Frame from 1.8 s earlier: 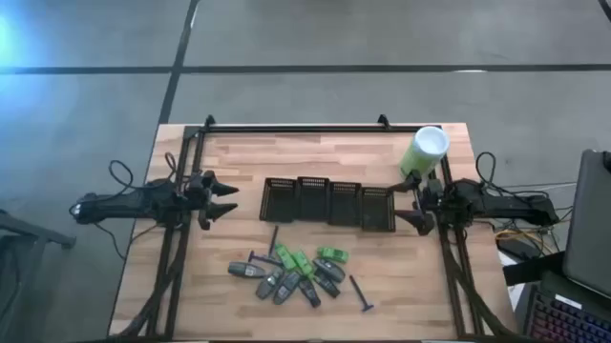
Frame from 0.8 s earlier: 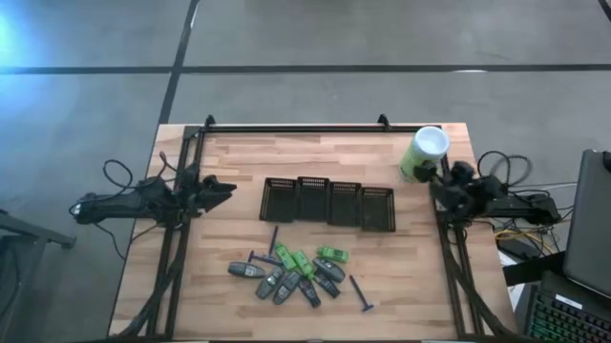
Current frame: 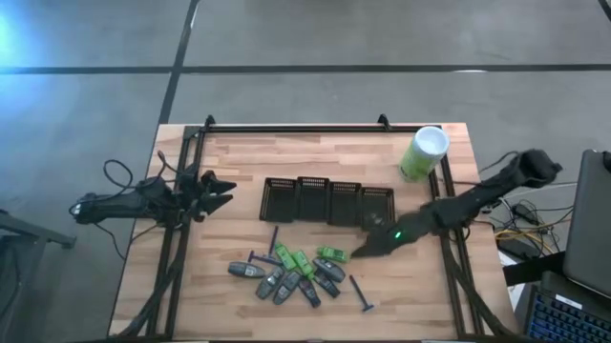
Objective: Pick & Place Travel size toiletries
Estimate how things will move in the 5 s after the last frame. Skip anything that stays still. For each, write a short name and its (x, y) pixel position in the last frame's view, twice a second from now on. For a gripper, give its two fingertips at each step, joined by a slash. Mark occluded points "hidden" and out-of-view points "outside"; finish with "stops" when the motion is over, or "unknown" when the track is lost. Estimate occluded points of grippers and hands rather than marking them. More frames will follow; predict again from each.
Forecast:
blue disposable razor: (361, 294) (361, 294) (362, 294) (364, 293) hidden hidden (372, 213) stops
robot's right gripper: (349, 258)/(355, 257) (345, 289)/(366, 283) (350, 304)/(369, 292) (360, 296)/(368, 291) (356, 284)/(358, 283) (378, 205)/(379, 205) (377, 210)/(382, 211) (363, 212)/(376, 211) (341, 265)/(349, 254) (322, 278)/(337, 262) (321, 279)/(333, 263)

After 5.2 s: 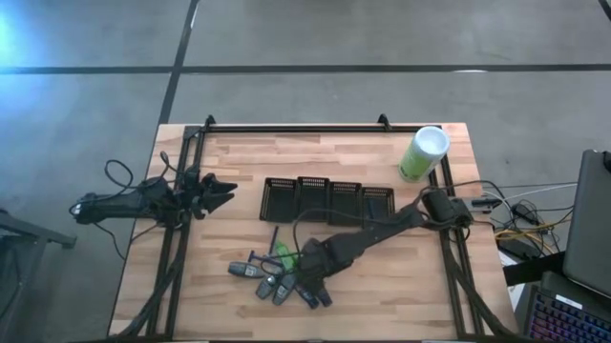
robot's right gripper: (314, 278)/(328, 262) (314, 273)/(327, 258) (316, 269)/(324, 259) (315, 258)/(325, 250) (335, 221)/(348, 219) (335, 208)/(347, 208) (331, 207)/(348, 207) (323, 234)/(343, 228) (320, 256)/(342, 252) (322, 258)/(342, 252) (327, 252)/(335, 251)

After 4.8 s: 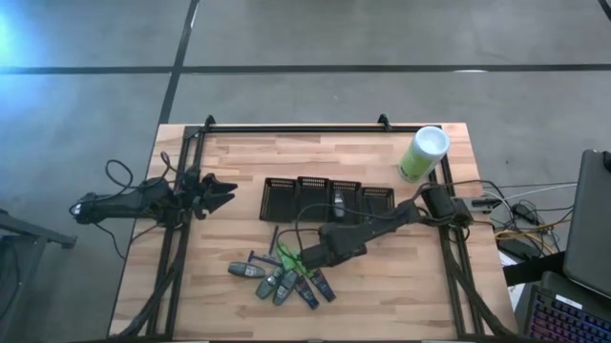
robot's left gripper: (238, 187)/(236, 196) (238, 187)/(236, 196) (238, 187)/(236, 196) (238, 188)/(236, 195) (238, 191)/(235, 192) (247, 212)/(248, 216) (239, 237)/(237, 255) (244, 258)/(239, 277) (244, 262)/(239, 280) (245, 263)/(242, 277) (243, 255)/(241, 269)
robot's right gripper: (325, 255)/(338, 252) (309, 252)/(315, 250) (300, 204)/(307, 203) (304, 207)/(315, 205) (302, 229)/(318, 222) (322, 230)/(333, 224) (331, 230)/(342, 223) (331, 234)/(345, 222) (331, 235)/(346, 222) (332, 236)/(346, 223) (334, 251)/(349, 241)

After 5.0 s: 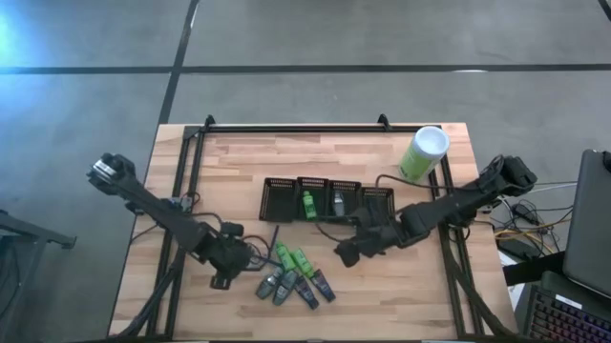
gray roll-on deodorant: (246, 262) (275, 242) (307, 237) (309, 236) (318, 231) (326, 226) (347, 208) (349, 203) stops
robot's left gripper: (243, 255)/(241, 269) (276, 233)/(275, 247) (306, 228)/(305, 243) (309, 225)/(308, 240) (309, 225)/(308, 240) (303, 216)/(302, 239) (262, 212)/(264, 234) (247, 225)/(247, 244) (249, 238)/(247, 257) (255, 266)/(260, 286) (261, 281)/(272, 300)
robot's right gripper: (334, 251)/(349, 241) (317, 239)/(330, 236) (309, 235)/(322, 233) (310, 236)/(319, 235) (311, 235)/(318, 234) (316, 236)/(321, 235) (347, 211)/(353, 211) (348, 204)/(358, 203) (333, 210)/(351, 204) (343, 224)/(362, 212) (346, 232)/(363, 218)

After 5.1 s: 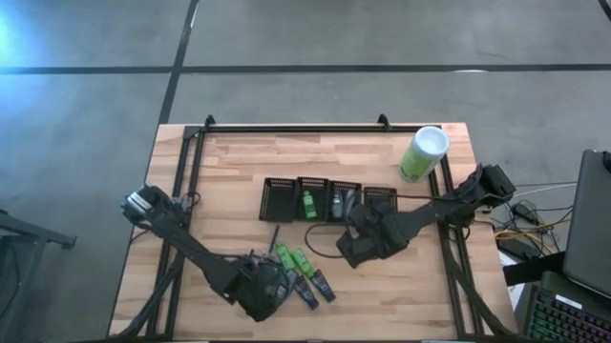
gray roll-on deodorant: hidden hidden (273, 278) (276, 260) (280, 254) (284, 249) (287, 245) (290, 241) stops
robot's left gripper: (261, 282)/(272, 300) (264, 276)/(272, 290) (263, 274)/(268, 286) (270, 255)/(273, 270) (286, 239)/(290, 254) (289, 238)/(292, 253) (289, 235)/(292, 250) stops
robot's right gripper: (345, 232)/(363, 218) (336, 244)/(351, 229) (322, 259)/(333, 247) (296, 253)/(303, 248) (293, 250)/(302, 247) (293, 246)/(298, 244) (294, 245)/(296, 244) (294, 245)/(297, 244) (292, 246)/(299, 243) (293, 244)/(298, 242) (295, 241)/(297, 240)

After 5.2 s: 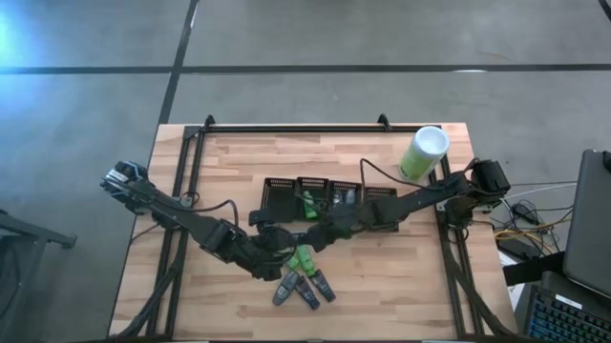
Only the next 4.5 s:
gray roll-on deodorant: (294, 238) (338, 200) stops
gray roll-on deodorant: (285, 288) (285, 288) (285, 288) (285, 288) (285, 288) (285, 288) (285, 288) (285, 287) (289, 277) (301, 258)
robot's left gripper: (287, 232)/(291, 252) (261, 234)/(268, 256) (249, 237)/(256, 257) (247, 232)/(253, 252) (253, 242)/(256, 263) (276, 270)/(283, 289) (278, 281)/(289, 300) (279, 283)/(285, 297) (280, 267)/(284, 279) (293, 249)/(296, 262)
robot's right gripper: (297, 239)/(301, 237) (335, 207)/(341, 204) (341, 206)/(348, 202) (338, 209)/(351, 203) (339, 223)/(354, 211) (356, 233)/(370, 224) (363, 243)/(379, 233) (359, 250)/(373, 241) (353, 254)/(365, 246) (324, 254)/(331, 246)

